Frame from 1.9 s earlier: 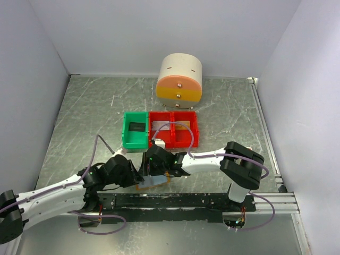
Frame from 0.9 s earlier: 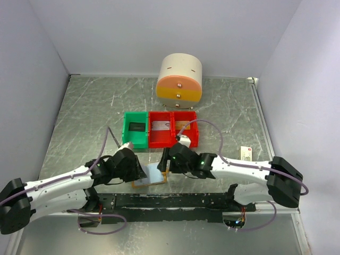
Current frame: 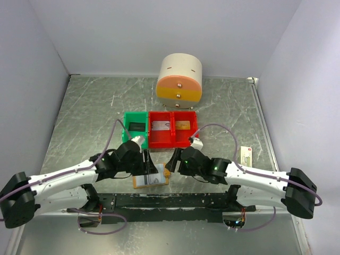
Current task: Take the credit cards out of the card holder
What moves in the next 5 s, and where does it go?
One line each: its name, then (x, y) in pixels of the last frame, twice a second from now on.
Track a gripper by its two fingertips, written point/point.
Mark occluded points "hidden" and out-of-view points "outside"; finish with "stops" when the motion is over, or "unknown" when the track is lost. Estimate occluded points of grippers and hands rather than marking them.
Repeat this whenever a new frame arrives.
robot's left gripper: (148, 172)/(158, 171) (141, 173)/(151, 170) (137, 174)/(149, 170) (142, 175)/(154, 171) (147, 178)/(156, 174) (148, 179)/(155, 176) (149, 178)/(152, 177) (149, 178)/(150, 178) (147, 178)/(148, 178) (149, 178)/(150, 177) (147, 177)/(147, 177)
robot's right gripper: (167, 166)/(180, 168) (158, 166)/(165, 166) (154, 171)/(161, 172) (154, 170)/(160, 172) (154, 170)/(160, 172) (154, 170)/(160, 172) (153, 170)/(160, 172) (153, 170)/(160, 172) (153, 170)/(160, 172) (154, 170)/(160, 172) (156, 171)/(163, 172)

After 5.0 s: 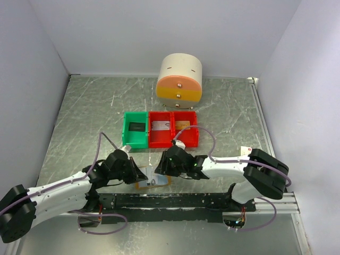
silver credit card: (150, 176) (150, 176) (150, 176) (150, 176) (147, 175) (143, 171) (140, 170) (144, 162) (154, 158) (160, 158) (162, 159)
robot's left gripper: (147, 177)/(147, 177) (146, 178)/(146, 178) (148, 178)/(150, 177) (150, 176)/(152, 175) (146, 175)/(146, 175) (141, 172)/(141, 172) (138, 171)/(138, 171) (141, 165)/(141, 165) (152, 160)/(152, 160) (157, 161)/(157, 161) (157, 161)/(157, 161)
robot's right gripper: (156, 171)/(163, 172) (152, 170)/(158, 170) (154, 172)/(160, 173) (154, 171)/(160, 173) (155, 172)/(161, 173) (150, 169)/(153, 169) (149, 172)/(151, 172) (154, 163)/(162, 163) (161, 160)/(169, 158) (161, 155)/(162, 155) (162, 157)/(162, 157)

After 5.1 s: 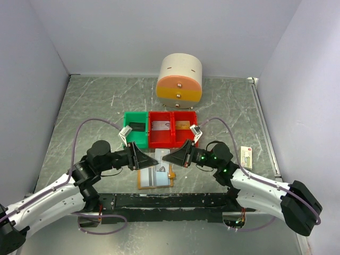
silver credit card: (163, 160) (166, 146) (164, 144) (157, 128) hidden hidden hidden hidden (160, 126) stops
robot's left gripper: (154, 161)/(157, 161) (140, 150)/(153, 151) (102, 137)/(118, 131) (92, 135)/(109, 130) stops
robot's right gripper: (163, 157)/(163, 157) (167, 144)/(167, 144) (164, 142)/(165, 142) (164, 127)/(164, 126) (161, 125)/(161, 124) (160, 124)/(161, 123) (160, 123)/(160, 122) (158, 126)/(159, 120) (155, 122)/(158, 116) (145, 138)/(157, 134) (143, 175)/(152, 174)

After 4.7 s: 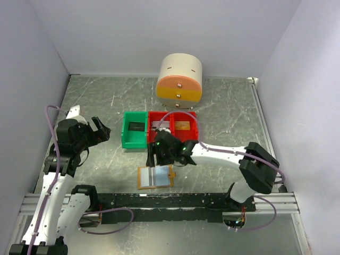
robot's left gripper: (92, 134)/(109, 129) (93, 134)/(110, 130) (116, 145)/(127, 142) (131, 162)/(140, 160) (137, 177)/(143, 175) (140, 177)/(141, 177) (139, 178)/(140, 178) (138, 178)/(139, 178) (139, 178)/(139, 178) (138, 178)/(139, 178) (136, 176)/(140, 175)
robot's right gripper: (147, 164)/(159, 163) (145, 175)/(154, 175) (150, 175)/(154, 175) (150, 175)/(152, 176) (151, 175)/(152, 176) (150, 175)/(152, 176) (145, 174)/(146, 174) (148, 175)/(151, 175) (147, 176)/(149, 176) (144, 172)/(147, 172) (145, 173)/(150, 174)

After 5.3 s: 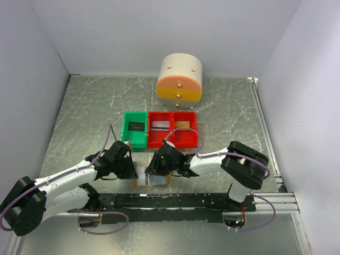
robot's left gripper: (136, 177)/(137, 177) (138, 178)/(138, 178) (138, 178)/(138, 178) (139, 178)/(139, 178) (139, 178)/(139, 178) (139, 178)/(139, 178) (140, 178)/(140, 178) (139, 178)/(139, 178) (140, 174)/(142, 174) (142, 175)/(142, 175) (148, 173)/(148, 173)
robot's right gripper: (146, 172)/(150, 173) (148, 173)/(149, 173) (149, 173)/(150, 173) (153, 176)/(154, 176) (149, 175)/(150, 175) (150, 174)/(150, 174) (147, 174)/(152, 175) (150, 175)/(150, 175) (152, 178)/(152, 178) (152, 178)/(153, 178) (154, 178)/(156, 179)

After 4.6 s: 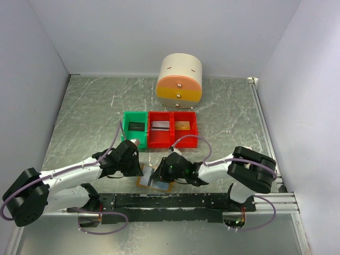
robot's left gripper: (143, 175)/(143, 175) (147, 175)/(147, 175) (146, 178)/(150, 178) (145, 178)/(151, 178) (146, 180)/(150, 180) (144, 178)/(150, 178) (145, 179)/(148, 179) (146, 179)/(148, 179) stops

